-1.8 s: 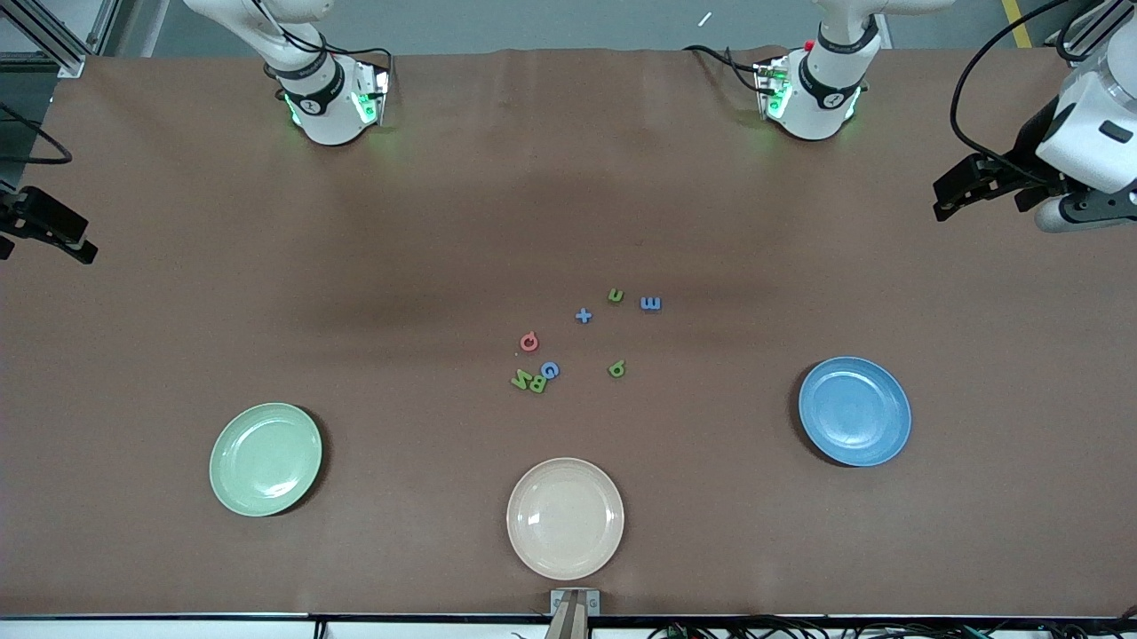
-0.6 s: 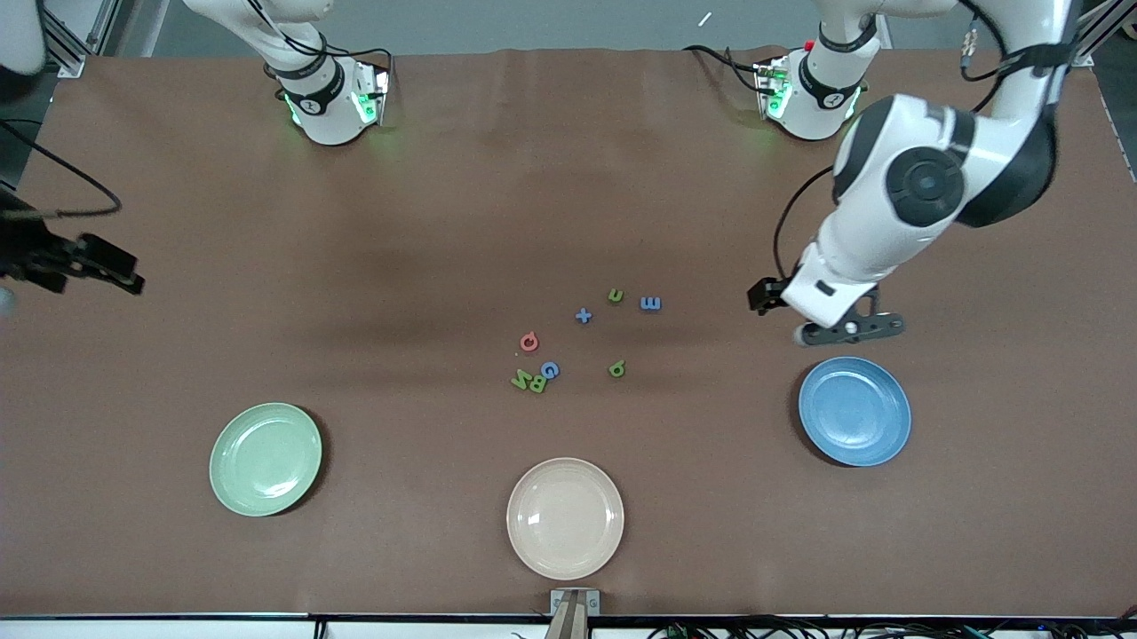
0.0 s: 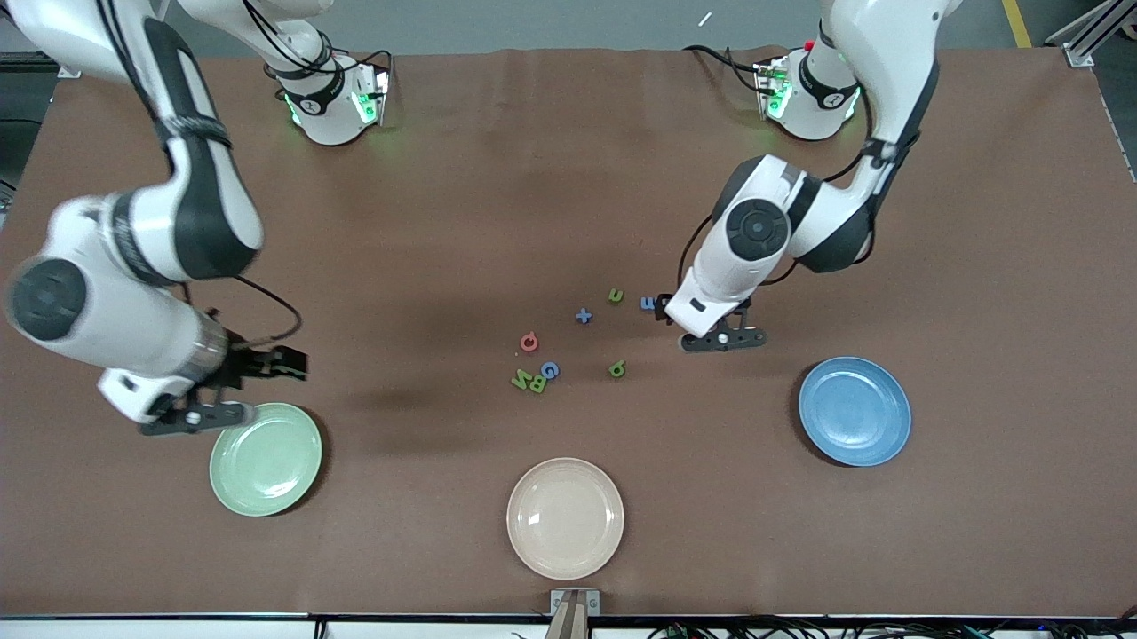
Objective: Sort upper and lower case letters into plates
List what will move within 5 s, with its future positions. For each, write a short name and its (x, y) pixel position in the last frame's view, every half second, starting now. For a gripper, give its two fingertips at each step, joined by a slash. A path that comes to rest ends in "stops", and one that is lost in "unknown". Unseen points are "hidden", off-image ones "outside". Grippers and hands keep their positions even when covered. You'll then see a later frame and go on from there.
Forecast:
blue letter m: (650, 304) hidden hidden hidden hidden hidden hidden hidden hidden hidden (855, 380)
robot's left gripper: (667, 320)/(711, 317) (623, 307)/(662, 307) (629, 302)/(666, 302) (638, 297)/(673, 296) (638, 300)/(671, 300) (642, 303)/(666, 303) (650, 312)/(669, 312) (769, 359)/(789, 353) (847, 375)/(868, 368) (773, 369)/(818, 355) (659, 330)/(696, 307)
robot's right gripper: (248, 384)/(305, 376) (359, 381)/(411, 382) (446, 360)/(493, 367) (489, 344)/(533, 352) (501, 340)/(544, 346) (506, 340)/(540, 344) (516, 343)/(533, 345) (469, 379)/(487, 380) (304, 447)/(325, 442) (261, 457)/(289, 448) (302, 451)/(348, 439)

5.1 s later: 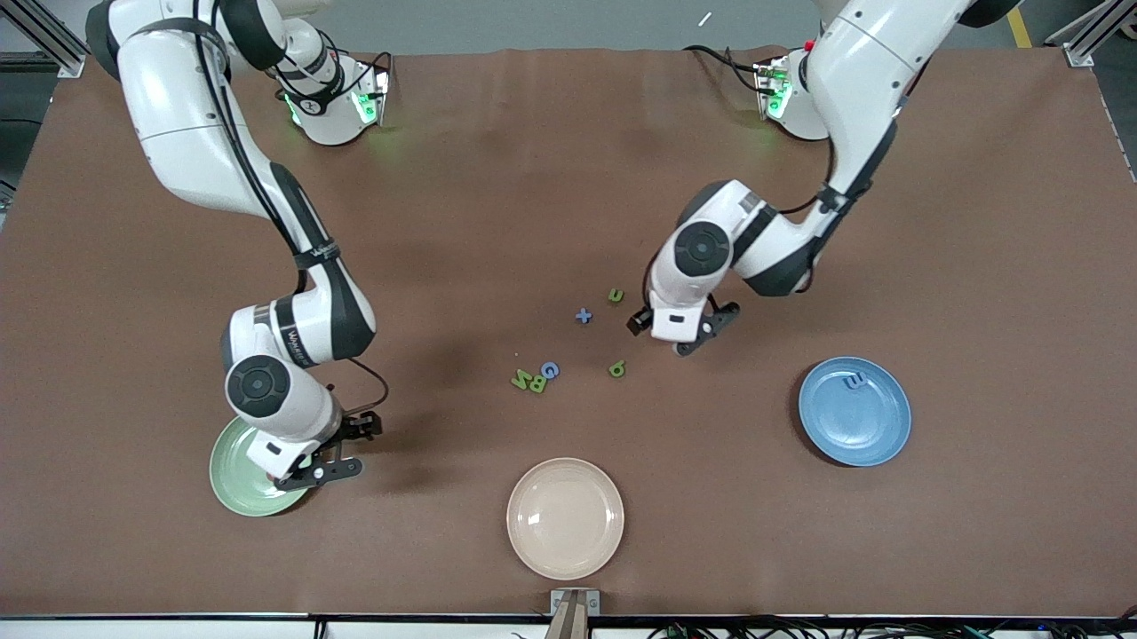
green letter u: (615, 295) hidden hidden hidden hidden hidden hidden hidden (837, 387) stops
robot's left gripper: (644, 326)/(678, 300) (606, 312)/(627, 282) (606, 309)/(621, 286) (611, 307)/(618, 297) (672, 363)/(679, 352) (796, 391)/(806, 381) (835, 393)/(858, 379) (753, 383)/(796, 364) (625, 370)/(670, 358) (604, 372)/(642, 364) (609, 372)/(634, 367)
robot's right gripper: (319, 446)/(365, 436) (415, 406)/(457, 416) (472, 389)/(508, 408) (511, 371)/(545, 392) (526, 360)/(559, 380) (532, 360)/(560, 377) (540, 365)/(556, 375) (540, 369)/(554, 378) (492, 386)/(507, 395) (356, 418)/(376, 420) (250, 456)/(272, 452)

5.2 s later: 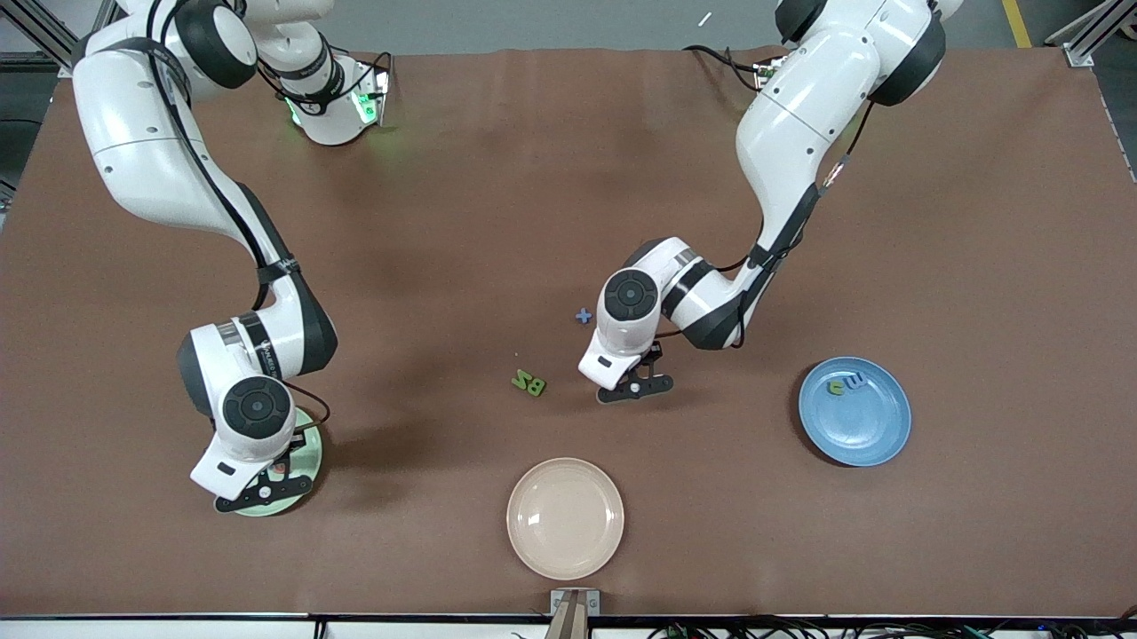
robot's left gripper: (611, 373)/(631, 369) (651, 382)/(666, 379) (758, 407)/(775, 403) (840, 401)/(856, 398) (835, 405)/(861, 399) (706, 378)/(752, 363) (629, 353)/(667, 329) (591, 332)/(617, 305) (582, 320)/(600, 295) (579, 324)/(595, 302) (582, 320)/(589, 311)
robot's right gripper: (242, 460)/(268, 455) (301, 439)/(355, 439) (417, 414)/(468, 413) (466, 417)/(509, 391) (501, 393)/(535, 360) (504, 393)/(536, 358) (507, 391)/(537, 358) (517, 387)/(533, 369) (511, 391)/(522, 379) (403, 442)/(418, 432) (293, 449)/(310, 442)

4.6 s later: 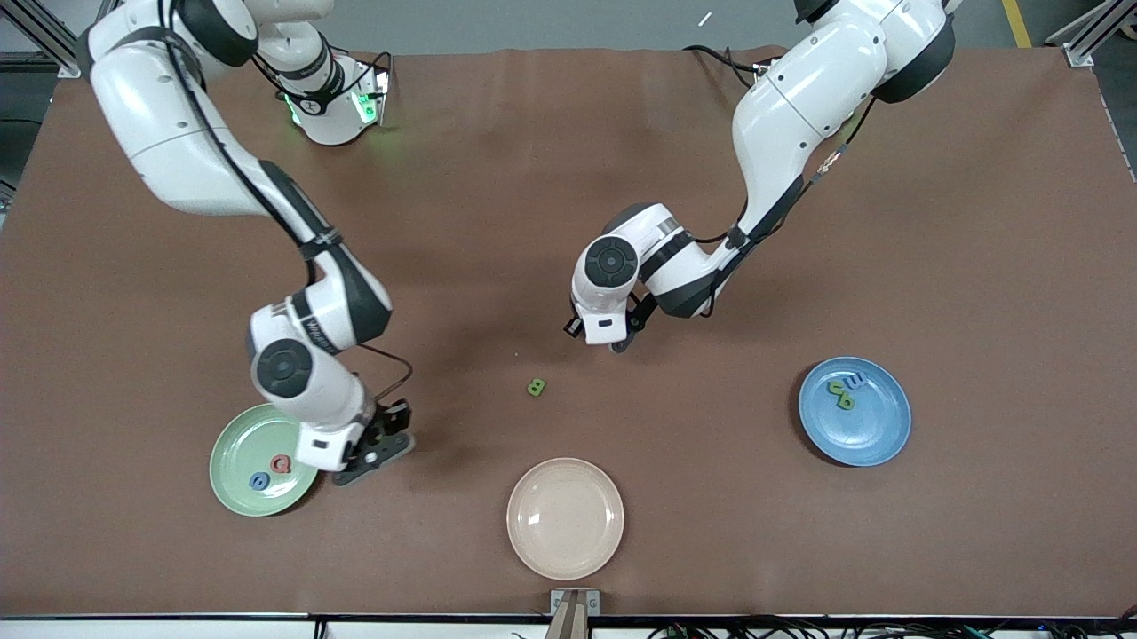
robot's left gripper: (579, 324)/(595, 303) (582, 320)/(589, 311) (624, 362)/(631, 352) (761, 401)/(771, 392) (853, 408)/(866, 403) (872, 402)/(914, 399) (892, 385)/(950, 386) (944, 340)/(1018, 337) (960, 307)/(1032, 297) (942, 257)/(1020, 247) (927, 238)/(1004, 229)
robot's right gripper: (383, 446)/(398, 437) (286, 449)/(303, 442) (261, 452)/(296, 438) (325, 439)/(375, 438) (434, 404)/(478, 422) (489, 392)/(530, 412) (505, 383)/(543, 403) (524, 389)/(536, 396) (477, 405)/(490, 410) (338, 450)/(353, 450) (248, 455)/(263, 452)

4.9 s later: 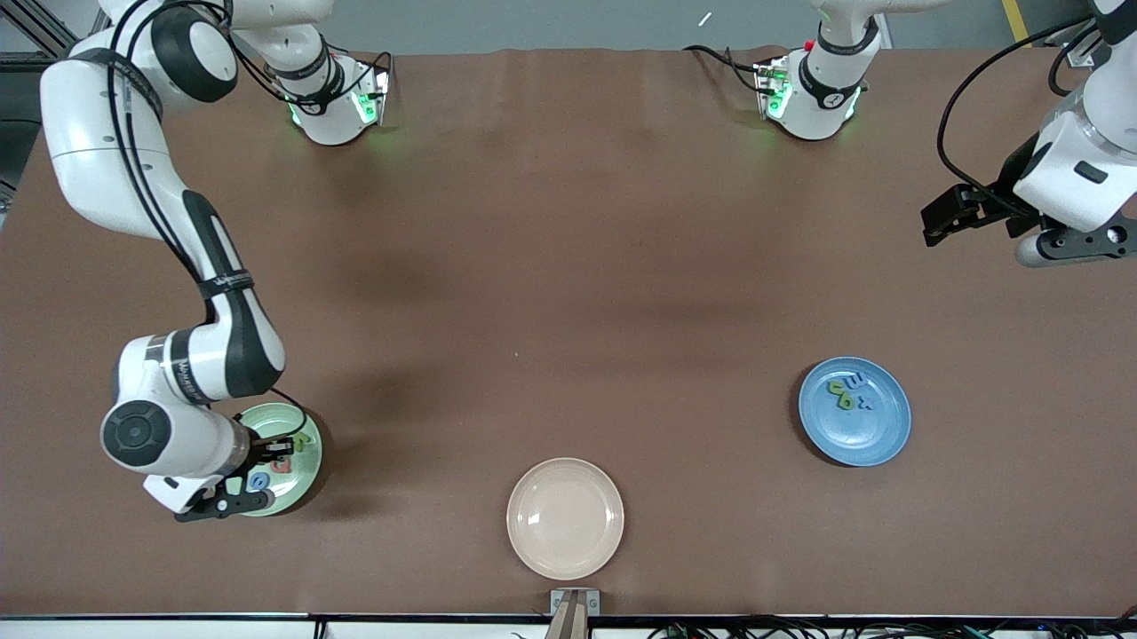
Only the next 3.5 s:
robot's right gripper: (263, 459)/(279, 456) (227, 450)/(263, 443) (203, 464)/(260, 452) (160, 433)/(228, 421) (113, 365)/(188, 363) (67, 283)/(143, 287) (76, 272)/(151, 275) (73, 265)/(148, 269)

